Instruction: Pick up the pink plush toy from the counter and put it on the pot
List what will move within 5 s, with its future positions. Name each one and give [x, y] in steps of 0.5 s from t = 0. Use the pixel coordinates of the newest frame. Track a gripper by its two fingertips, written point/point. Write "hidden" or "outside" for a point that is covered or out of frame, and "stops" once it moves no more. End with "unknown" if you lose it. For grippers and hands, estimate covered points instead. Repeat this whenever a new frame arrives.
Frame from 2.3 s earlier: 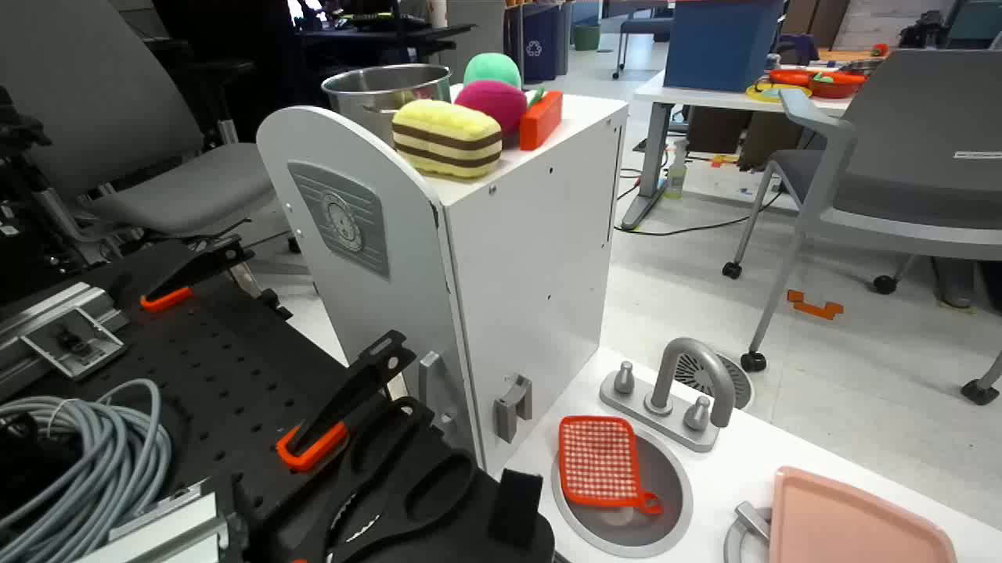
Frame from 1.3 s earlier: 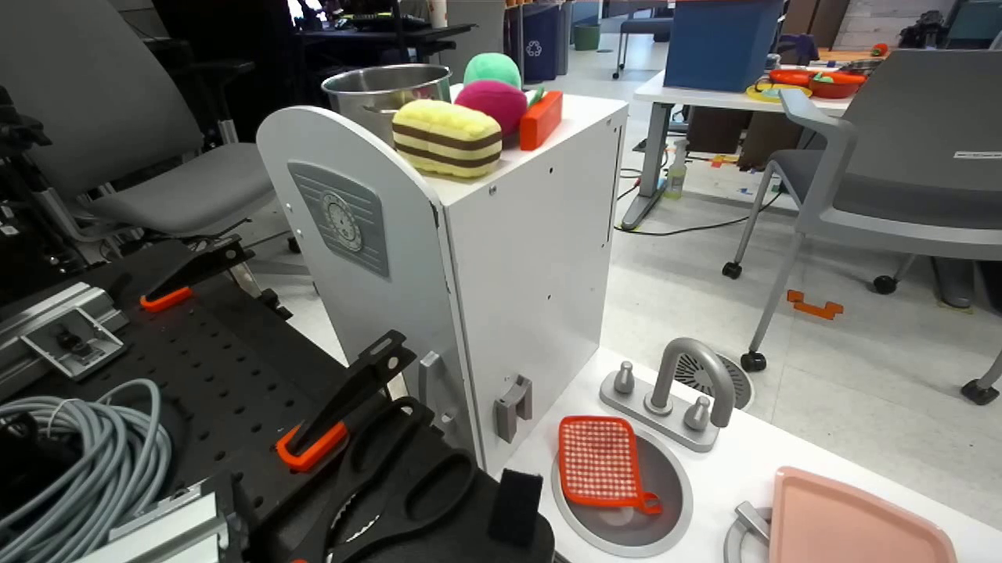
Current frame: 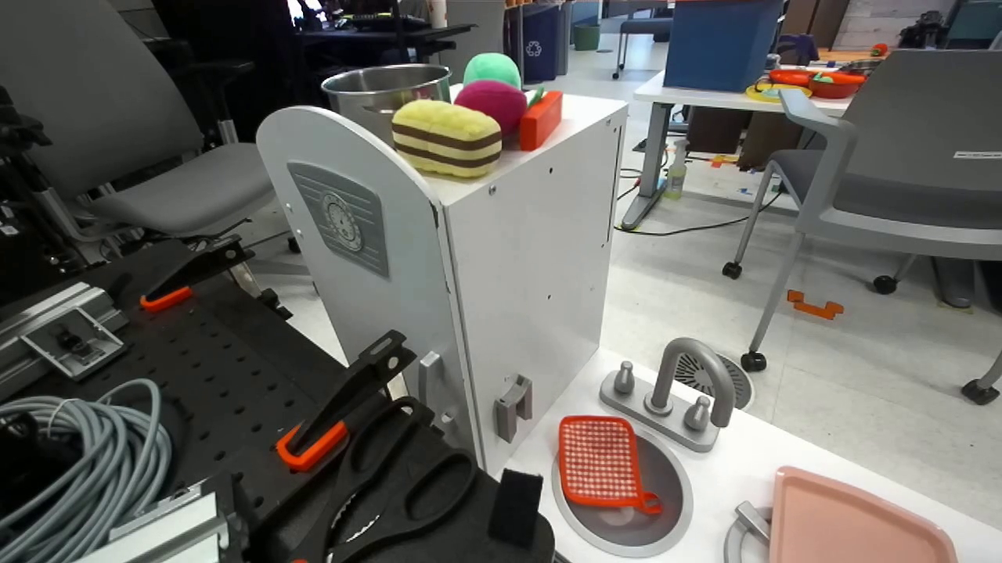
black robot gripper: outside outside outside outside [473, 15]/[498, 4] [463, 25]/[494, 16] [404, 55]/[440, 40] [371, 45]/[408, 31] [431, 34]/[458, 22] [480, 45]/[496, 28] [506, 49]/[516, 31]

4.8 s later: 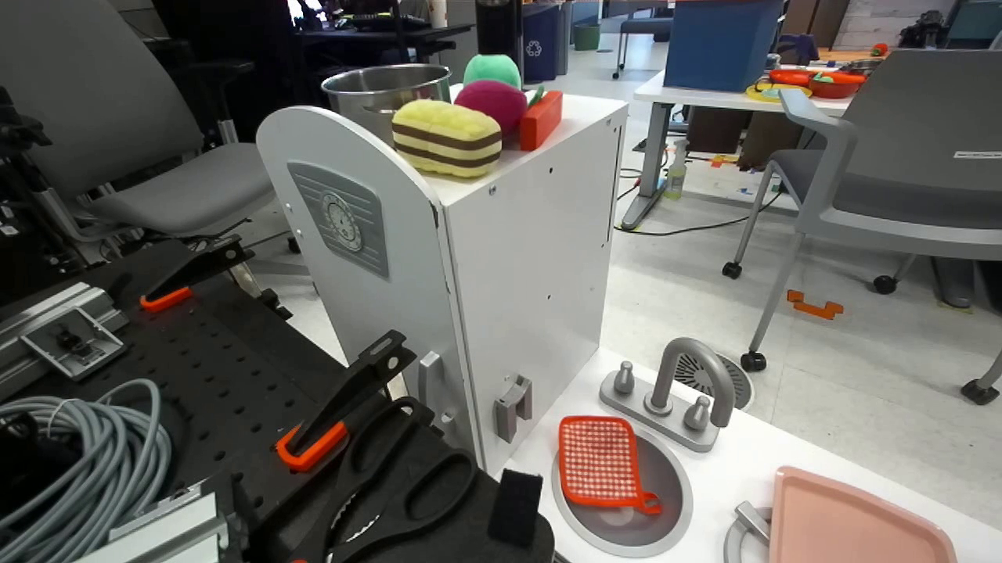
pink plush radish: [493, 108] [493, 108] [493, 108] [493, 108] [493, 108] [495, 107] [496, 106] [497, 103] [498, 95] [493, 60] [467, 25]
black robot gripper: [496, 55]/[507, 36] [520, 45]/[528, 27] [526, 81]/[531, 59] [517, 92]/[522, 70] [509, 102]/[515, 79] [507, 105]/[512, 86] [506, 106]/[510, 91] [506, 102]/[511, 87] [507, 92]/[512, 78] [503, 53]/[506, 41] [481, 6]/[484, 0]

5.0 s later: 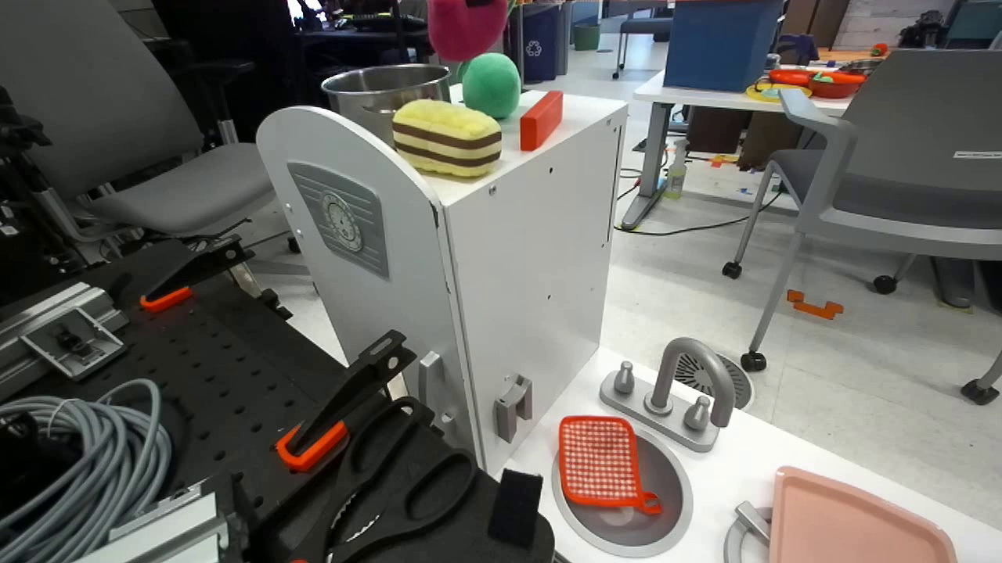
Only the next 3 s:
pink plush radish: [467, 25] [433, 7] [399, 3] [365, 2] [366, 17] [385, 41] [403, 64]

